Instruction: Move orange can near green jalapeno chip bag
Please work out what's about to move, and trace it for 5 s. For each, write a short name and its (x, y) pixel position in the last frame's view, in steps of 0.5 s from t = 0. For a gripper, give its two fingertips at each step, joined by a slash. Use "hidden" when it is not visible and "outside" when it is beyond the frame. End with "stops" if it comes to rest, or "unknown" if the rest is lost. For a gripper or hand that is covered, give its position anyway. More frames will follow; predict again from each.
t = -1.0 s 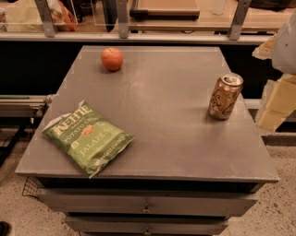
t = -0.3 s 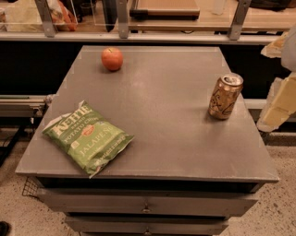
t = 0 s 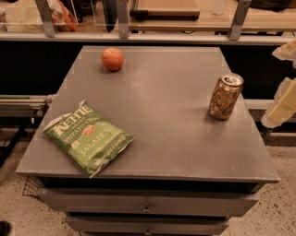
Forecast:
orange soda can: (225, 96) (225, 96) (225, 96) (225, 96) (218, 98) (222, 90) (224, 81) (198, 92) (171, 103) stops
robot gripper: (266, 122)/(274, 54) (254, 121)/(269, 64) (235, 118)/(253, 73) (215, 115)/(235, 78) (206, 104)/(220, 86) (211, 93)/(224, 78) (212, 84)/(227, 70) (187, 94)/(200, 79) (161, 104)/(174, 88) stops

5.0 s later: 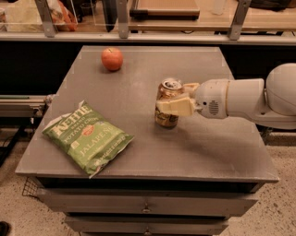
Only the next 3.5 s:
orange soda can: (169, 103) (168, 103) (166, 102) (137, 110) (125, 117) stops
robot gripper: (159, 104)/(172, 89) (158, 104)/(171, 89) (155, 104)/(168, 88) (132, 105)/(151, 73) (127, 112)/(154, 68) (127, 115)/(156, 69) (147, 103)/(174, 56) (165, 90)/(191, 41)

